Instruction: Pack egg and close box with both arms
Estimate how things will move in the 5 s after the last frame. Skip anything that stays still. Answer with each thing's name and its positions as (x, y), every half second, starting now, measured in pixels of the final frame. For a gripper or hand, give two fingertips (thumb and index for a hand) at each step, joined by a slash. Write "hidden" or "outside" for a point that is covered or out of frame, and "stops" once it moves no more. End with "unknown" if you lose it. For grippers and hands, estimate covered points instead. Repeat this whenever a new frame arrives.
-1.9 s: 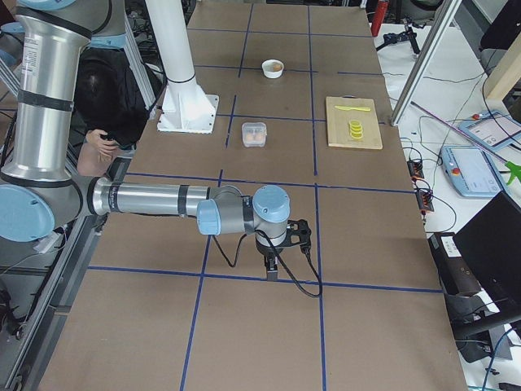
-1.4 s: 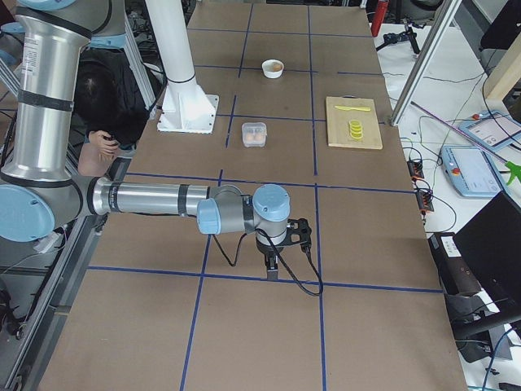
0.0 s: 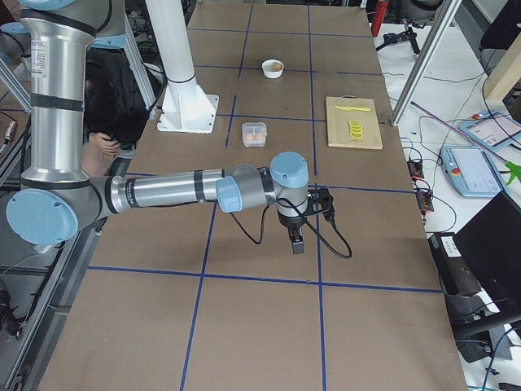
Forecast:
person's hand: (110, 138)/(119, 143) (112, 135)/(118, 142) (112, 134)/(118, 142) (112, 134)/(118, 143) (112, 134)/(118, 143) (109, 133)/(116, 141) (105, 133)/(113, 139) stops
robot's left gripper: outside outside/(301, 3) (298, 19)/(290, 22) (285, 40)/(279, 45) (276, 57)/(271, 60) (275, 64)/(270, 67) (274, 66)/(269, 69) (275, 66)/(270, 70) (276, 69)/(271, 73) stops
robot's right gripper: (290, 224)/(296, 250) (299, 217)/(305, 243) stops

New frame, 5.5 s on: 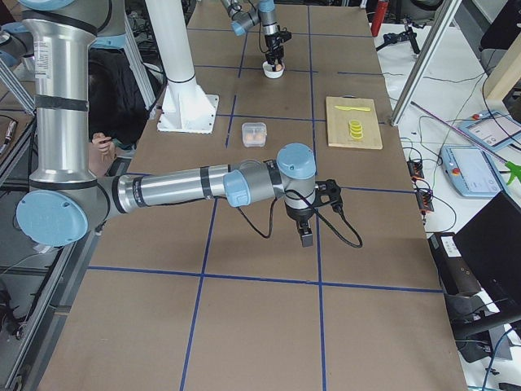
brown egg: (278, 67) (280, 61) (281, 58) (277, 80) (272, 101) (262, 114) (254, 125) (250, 128) stops
robot's left gripper: (278, 70)/(272, 73) (278, 60)/(272, 64) (283, 61)/(278, 61) (281, 81)/(280, 78) (270, 107)/(268, 104) (260, 121)/(257, 119) (253, 127)/(251, 125) (250, 128)/(247, 126) (250, 127)/(246, 125) (253, 121)/(248, 118) (258, 114)/(252, 111)

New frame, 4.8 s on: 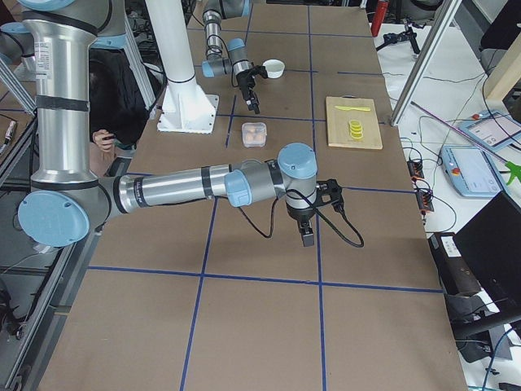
robot's left gripper: (255, 116)/(249, 113) (265, 109)/(259, 106) (286, 86)/(279, 87) (308, 41)/(301, 49) (308, 10)/(303, 18) outside/(292, 2) outside stops
robot's right gripper: (300, 217)/(306, 242) (300, 217)/(306, 242) (299, 217)/(306, 243) (298, 218)/(304, 244) (297, 214)/(304, 240) (295, 195)/(301, 220) (287, 164)/(289, 175) (273, 155)/(273, 155) (265, 132)/(265, 132) (258, 127)/(258, 127) (263, 125)/(262, 127)

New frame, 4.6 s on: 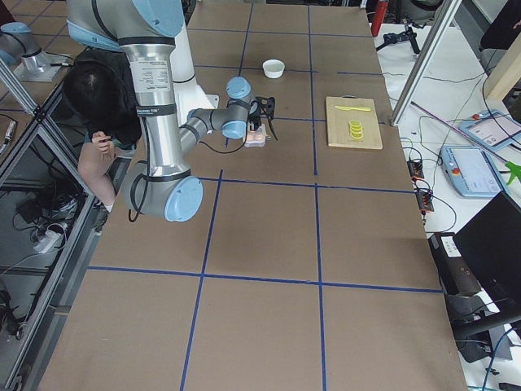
robot's right gripper: (258, 125)/(258, 125) (266, 126)/(265, 132) (283, 141)/(284, 158) (285, 183)/(290, 203) (269, 224)/(269, 249) (269, 235)/(267, 260) (268, 238)/(267, 264) stops

